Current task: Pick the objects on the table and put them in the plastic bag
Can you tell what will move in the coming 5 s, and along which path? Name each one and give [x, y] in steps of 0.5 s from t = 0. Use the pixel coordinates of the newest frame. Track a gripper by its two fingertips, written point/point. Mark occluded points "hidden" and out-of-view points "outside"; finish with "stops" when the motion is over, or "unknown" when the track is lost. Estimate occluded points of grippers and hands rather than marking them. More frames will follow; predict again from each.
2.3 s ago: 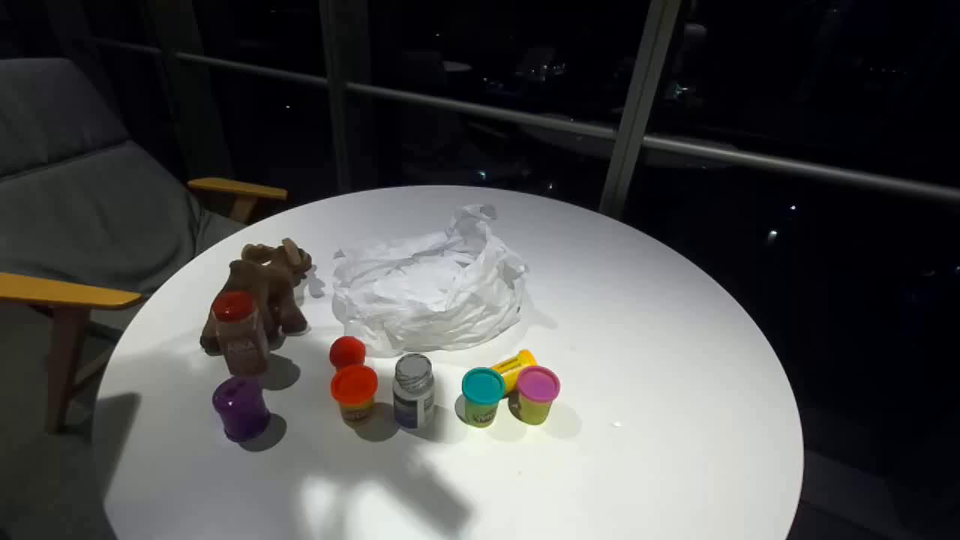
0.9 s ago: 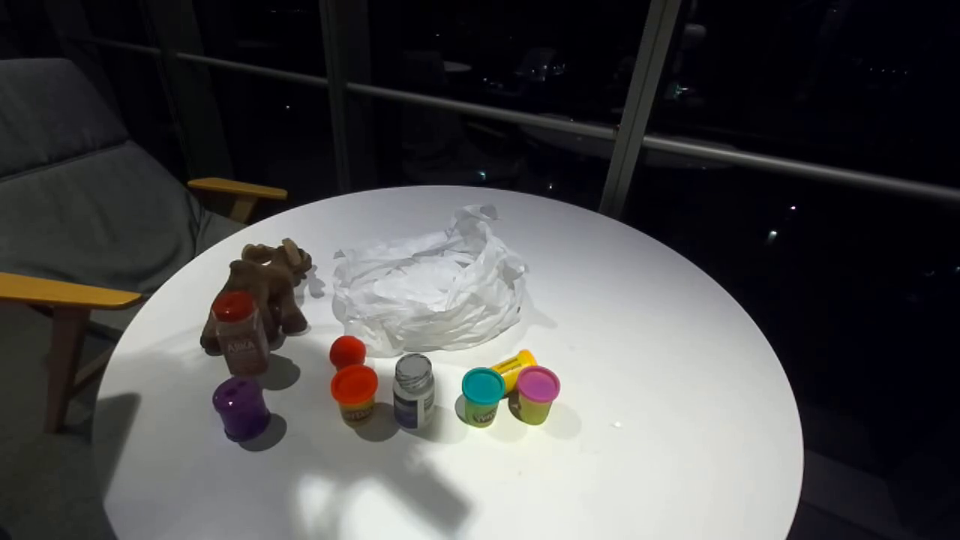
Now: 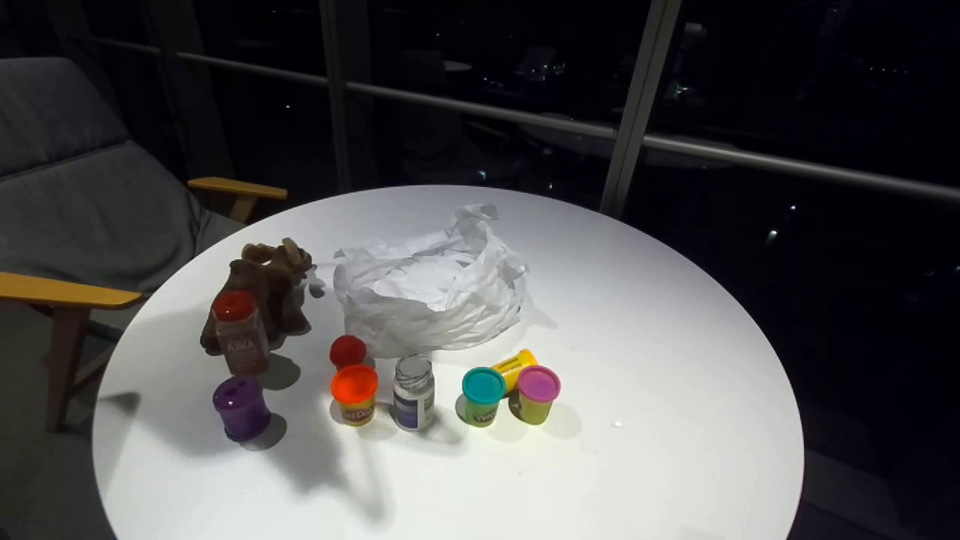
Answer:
white pill bottle with purple label: [414, 393] [414, 393] [414, 393] [414, 393] [416, 375] [418, 356] [420, 319] [422, 271] [425, 222] [432, 242] [440, 263]
gripper: outside/[411, 13] [472, 215]/[396, 195] [385, 317]/[332, 274] [402, 387]/[357, 345] [434, 395]/[394, 358] [427, 389]/[405, 368] [431, 293]/[409, 280] [394, 196]/[374, 188] [433, 216]/[417, 208] [446, 262]/[431, 254] [467, 238]/[441, 222]

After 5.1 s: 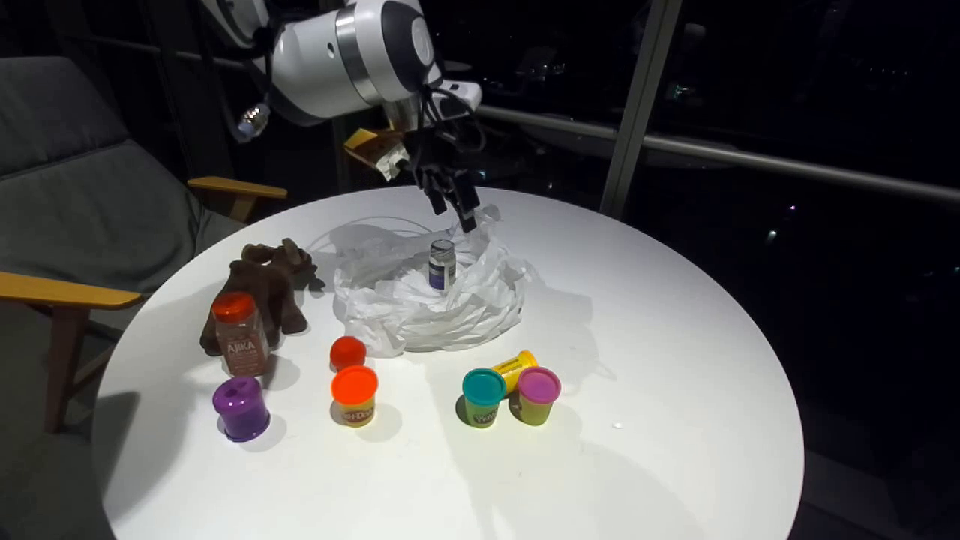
Play-Doh tub with orange lid: [354, 395] [354, 395] [354, 395] [354, 395] [354, 395] [354, 395] [354, 395] [368, 404] [385, 306] [382, 222] [403, 262]
gripper: [470, 229]/[443, 213] [493, 208]/[458, 194] [474, 299]/[417, 272] [328, 351]/[275, 310] [311, 367]/[254, 330] [347, 388]/[293, 352] [371, 403]/[321, 370] [391, 405]/[366, 387] [421, 328]/[399, 314] [407, 215]/[387, 204] [421, 266]/[403, 255]

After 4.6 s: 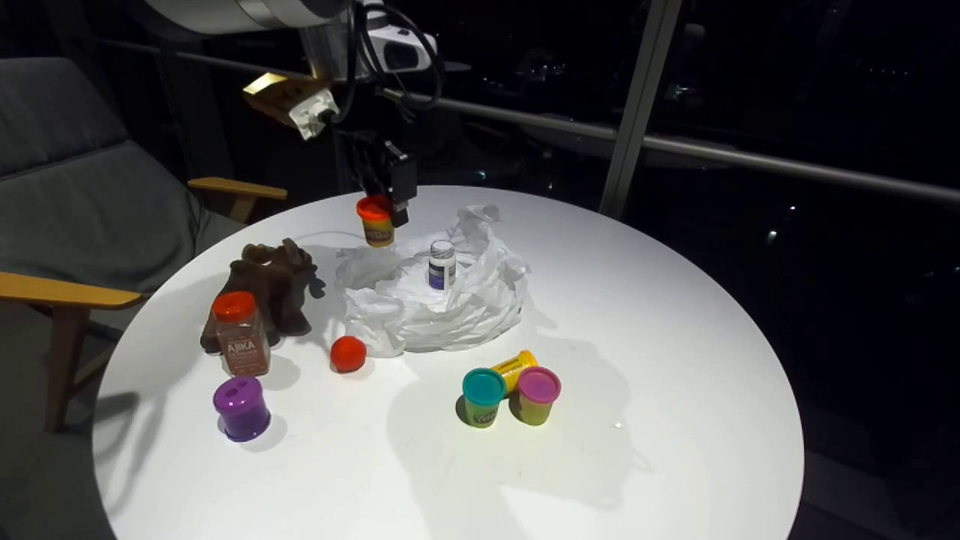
Play-Doh tub with orange lid: [377, 220] [411, 269] [461, 273] hidden hidden hidden hidden hidden hidden hidden hidden
gripper: [402, 223]/[382, 212] [432, 272]/[414, 261] [481, 279]/[467, 266] [499, 285]/[486, 271] [512, 290]/[496, 270] [531, 249]/[511, 226] [495, 197]/[466, 178] [383, 242]/[344, 215] [247, 320]/[182, 284] [239, 330]/[173, 293] [229, 341]/[162, 304]

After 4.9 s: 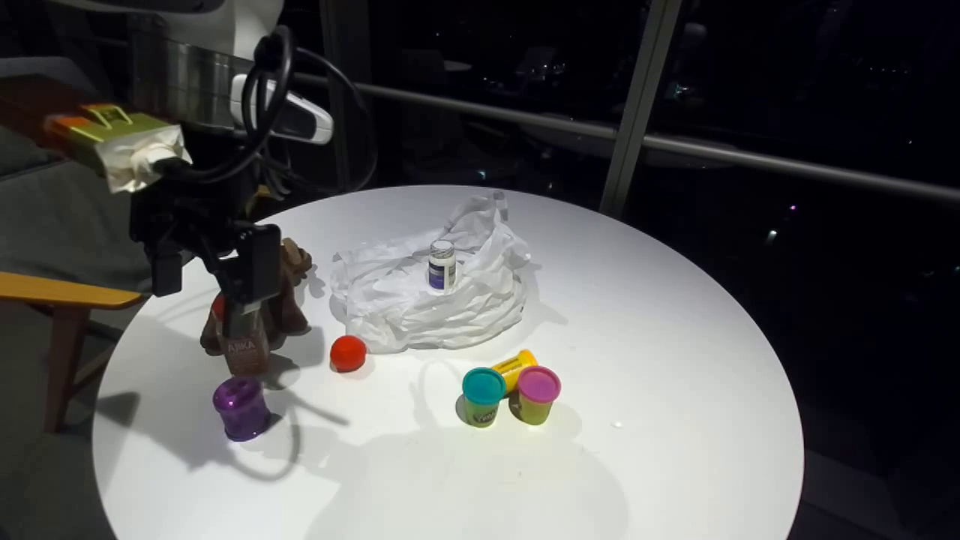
purple plastic container: [242, 408] [242, 408] [242, 408] [242, 408] [252, 416] [268, 399] [310, 288] [366, 260] [415, 281] [438, 295] [441, 301]
gripper: [237, 332]/[171, 295] [205, 371]/[141, 335] [233, 396]/[180, 365] [254, 418]/[207, 388] [261, 416]/[236, 397] [280, 417]/[260, 399] [321, 281]/[305, 267] [379, 264]/[368, 250] [427, 303]/[419, 287] [450, 305]/[442, 289] [450, 319]/[441, 298]

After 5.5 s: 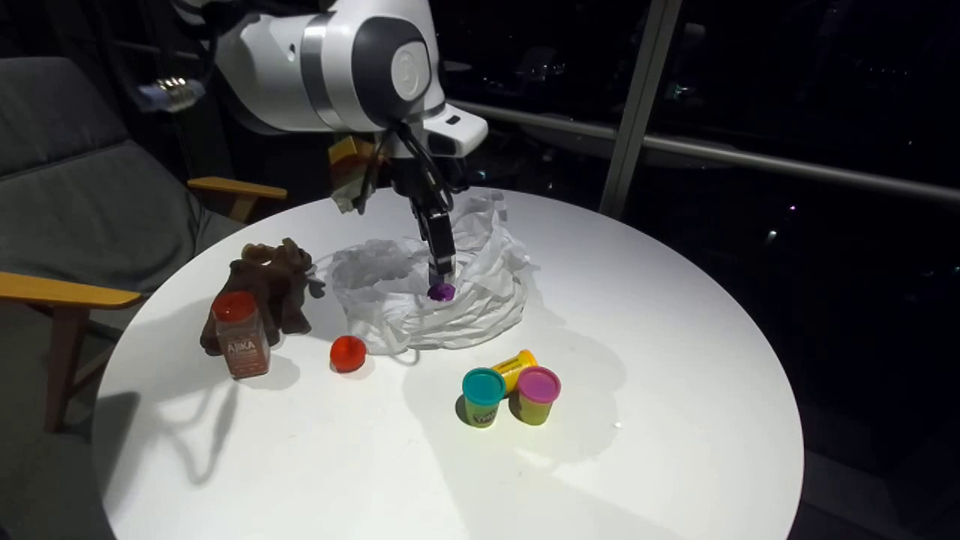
spice jar with red lid: [242, 334] [242, 334] [242, 334] [242, 334] [252, 331] [259, 328] [262, 327] [278, 281] [327, 225] [382, 222] [419, 207]
gripper: [445, 272]/[429, 241] [318, 267]/[304, 234] [246, 306]/[238, 271] [219, 342]/[219, 304] [231, 325]/[232, 305] [255, 327]/[247, 293] [257, 327]/[249, 304] [267, 280]/[262, 262] [326, 205]/[323, 188] [379, 227]/[379, 210] [415, 204]/[419, 187]

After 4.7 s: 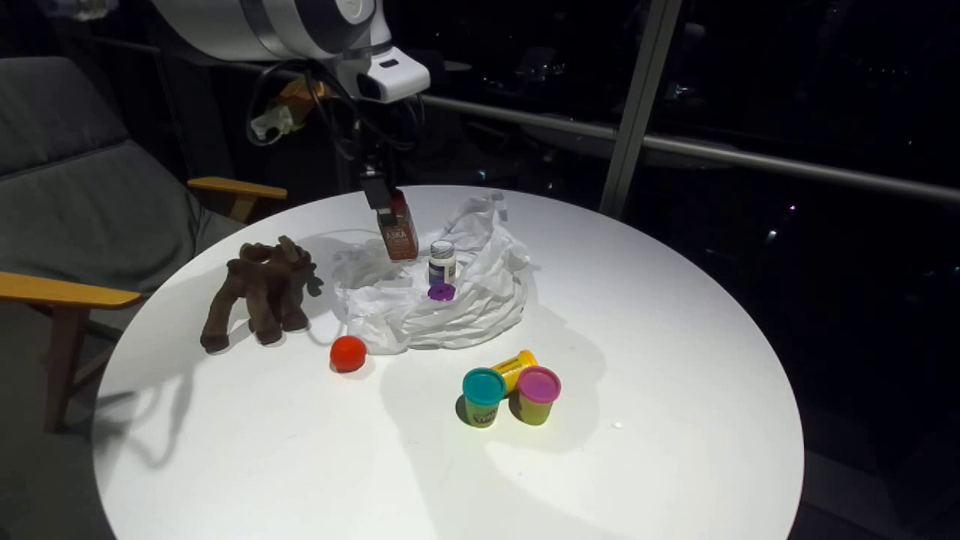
white pill bottle with purple label: [441, 266] [441, 266] [441, 266] [441, 266] [441, 266] [407, 275] [399, 278] stops
spice jar with red lid: [396, 225] [431, 198] [464, 211] [470, 220] [466, 228] [453, 248] [461, 250] [468, 249] stops
gripper: [391, 224]/[393, 207] [424, 195]/[428, 179] [457, 205]/[460, 189] [482, 230]/[484, 213] [466, 227]/[466, 211] [450, 248]/[450, 233] [458, 249]/[458, 234] [457, 254]/[456, 234] [446, 222]/[444, 201] [399, 245]/[385, 222] [356, 356]/[324, 326]

